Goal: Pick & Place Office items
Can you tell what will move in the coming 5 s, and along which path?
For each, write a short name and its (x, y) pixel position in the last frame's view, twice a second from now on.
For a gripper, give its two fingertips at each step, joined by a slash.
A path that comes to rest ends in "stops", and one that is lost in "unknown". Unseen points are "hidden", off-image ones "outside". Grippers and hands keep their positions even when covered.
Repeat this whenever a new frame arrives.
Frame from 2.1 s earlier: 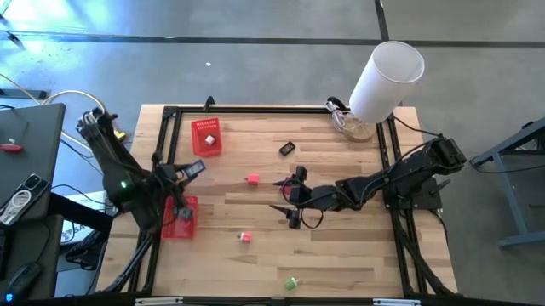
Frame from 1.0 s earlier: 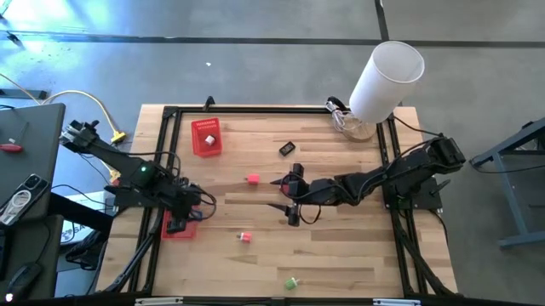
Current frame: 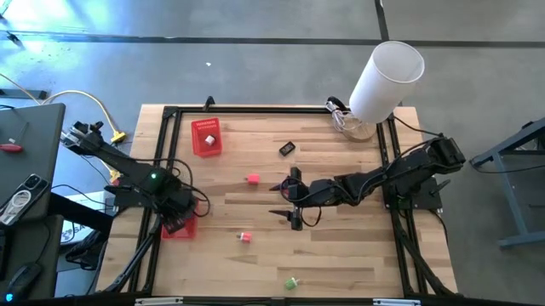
robot's left gripper: (166, 215)/(169, 222) (168, 219)/(171, 227) (174, 215)/(176, 223) (175, 214)/(179, 223) (173, 216)/(176, 225) (176, 213)/(179, 222) (186, 208)/(189, 217) (203, 194)/(204, 204) (221, 194)/(221, 204) (223, 192)/(223, 205) (231, 187)/(231, 202)

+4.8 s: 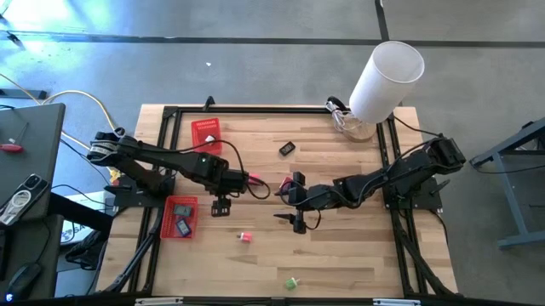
robot's left gripper: (228, 187)/(228, 202) (233, 187)/(233, 203) (237, 187)/(237, 203) stops
robot's right gripper: (274, 215)/(275, 196) (278, 220)/(279, 202) (289, 214)/(293, 198) (300, 208)/(306, 193) (300, 211)/(307, 196) (301, 208)/(308, 195) (302, 203)/(310, 191) (299, 200)/(308, 187) (296, 195)/(304, 183) (291, 194)/(299, 182) (290, 194)/(298, 182)

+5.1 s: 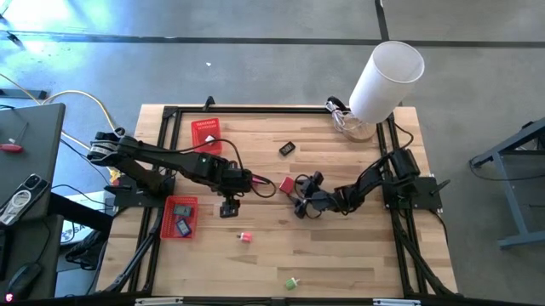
small dark red box: (288, 185) (285, 185) (284, 185) (284, 187) (283, 192) (282, 196) (281, 200) stops
robot's left gripper: (240, 188)/(240, 204) (241, 188)/(241, 204) (241, 188)/(241, 204) (241, 187)/(241, 203) (248, 187)/(245, 203) (261, 194)/(256, 209) (278, 196)/(272, 206) (280, 199)/(273, 209) (284, 199)/(278, 210) stops
robot's right gripper: (290, 193)/(297, 181) (284, 191)/(291, 178) (284, 190)/(290, 179) (284, 195)/(289, 184) (281, 200)/(285, 188) (280, 205)/(284, 193) (279, 209)/(282, 196) stops

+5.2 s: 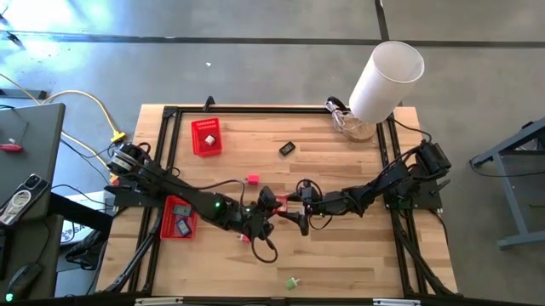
small dark red box: (280, 204) (277, 207) (274, 209) (259, 210) hidden hidden hidden hidden hidden hidden hidden
robot's left gripper: (283, 203)/(279, 209) (283, 203)/(280, 209) (277, 205)/(276, 213) (260, 206)/(259, 214) (240, 196)/(241, 204) (235, 192)/(237, 200) (230, 181)/(233, 188) (219, 167)/(223, 173) (213, 157)/(218, 163) (211, 150)/(216, 156) (207, 144)/(212, 149)

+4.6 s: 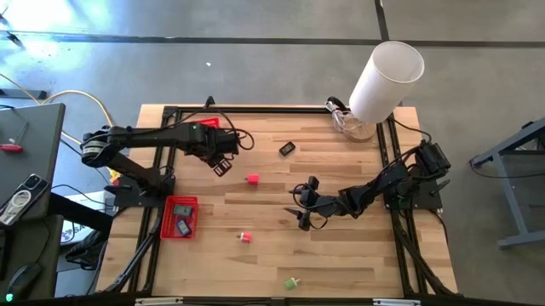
robot's left gripper: (210, 150)/(215, 155) (206, 142)/(211, 147) (205, 134)/(211, 138) (202, 125)/(209, 129) (208, 123)/(214, 127) (203, 121)/(210, 124) (203, 120)/(209, 123) (203, 120)/(209, 123) (203, 124)/(209, 127) stops

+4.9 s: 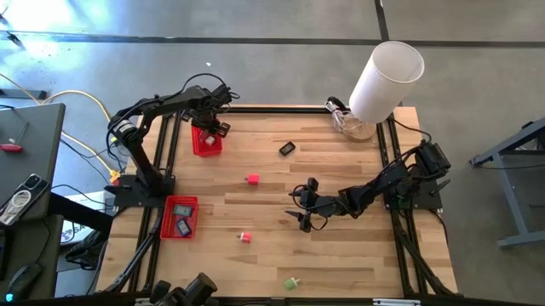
robot's left gripper: (203, 128)/(209, 131) (203, 128)/(210, 131) (205, 130)/(211, 132) (205, 130)/(211, 132) (204, 131)/(210, 133) (204, 131)/(210, 134) (202, 130)/(211, 135) (199, 127)/(208, 132) (204, 132)/(212, 139) (216, 160)/(220, 171) (223, 182)/(224, 193)

